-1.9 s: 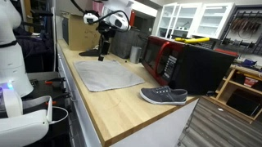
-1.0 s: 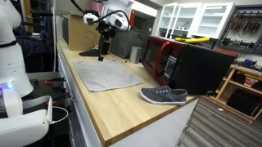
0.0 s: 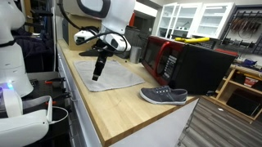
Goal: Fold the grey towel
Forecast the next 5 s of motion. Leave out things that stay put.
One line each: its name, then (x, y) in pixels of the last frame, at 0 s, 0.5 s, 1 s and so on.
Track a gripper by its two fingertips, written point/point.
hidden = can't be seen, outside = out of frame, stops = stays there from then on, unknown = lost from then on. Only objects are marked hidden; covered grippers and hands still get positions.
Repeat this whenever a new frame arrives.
gripper: (96, 80)/(99, 69) (96, 81)/(99, 70) (96, 81)/(99, 71) (96, 81)/(99, 71) (97, 81)/(99, 71) (100, 81)/(102, 71) (101, 82)/(103, 72) (100, 84)/(102, 74) (100, 86)/(102, 75) (100, 87)/(102, 77) (96, 92)/(99, 82)

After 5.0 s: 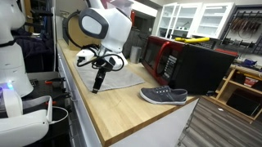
grey towel: (107, 75) (107, 75) (107, 75) (108, 74) (107, 73) (106, 71) (104, 69) (103, 67) (100, 66) stops
gripper: (96, 92)/(99, 82) (95, 94)/(97, 87) (98, 90)/(98, 89) (106, 85)/(106, 84) (108, 74)/(108, 74) (103, 69)/(103, 69) (95, 66)/(95, 66) (87, 63)/(87, 63) (82, 60)/(81, 59) (88, 60)/(81, 58) (105, 57)/(97, 53)

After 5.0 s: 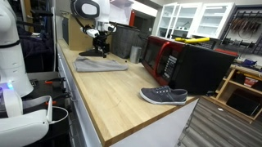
gripper: (105, 57)/(97, 53) (114, 62)/(108, 58) (118, 63)/(113, 58) (121, 66)/(117, 61) (121, 67)/(119, 65) (121, 66)/(121, 66) (120, 64)/(120, 64) (115, 60)/(114, 60) (113, 57)/(113, 57) (110, 56)/(109, 55) (114, 58)/(110, 54)

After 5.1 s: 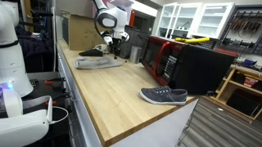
grey towel: (97, 63) (97, 63) (97, 63) (97, 63) (97, 63) (97, 63) (97, 63) (96, 63) (100, 64) (106, 64) (108, 64)
gripper: (116, 59)/(112, 54) (119, 63)/(115, 56) (118, 64)/(114, 56) (120, 63)/(115, 55) (123, 64)/(118, 56) (123, 66)/(118, 59) (118, 63)/(117, 60) (118, 62)/(118, 61) (124, 61)/(124, 61) (131, 61)/(131, 61) (130, 57)/(130, 57)

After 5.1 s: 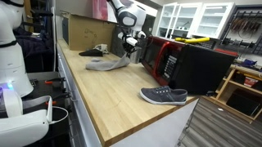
grey towel: (108, 64) (103, 64) (99, 63) (96, 63) (96, 65) (96, 66) (96, 66) (96, 66) (96, 67) (96, 66) (99, 64)
gripper: (127, 56)/(126, 56) (109, 55)/(109, 55) (94, 51)/(93, 51) (88, 57)/(87, 56) (91, 59)/(85, 55) (97, 58)/(87, 51) (93, 60)/(83, 54) (97, 64)/(87, 59) (98, 67)/(92, 65) (97, 66)/(97, 66) (100, 64)/(100, 64)

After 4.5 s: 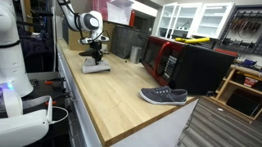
grey towel: (96, 66) (99, 64) (102, 63) (104, 64) stops
gripper: (97, 66)/(96, 66) (100, 64)/(99, 64) (107, 61)/(106, 60) (115, 56)/(114, 52) (113, 56)/(112, 51) (111, 64)/(112, 58) (111, 69)/(112, 63) (111, 71)/(112, 65) (109, 64)/(108, 59) (105, 58)/(101, 53) (108, 51)/(103, 47)

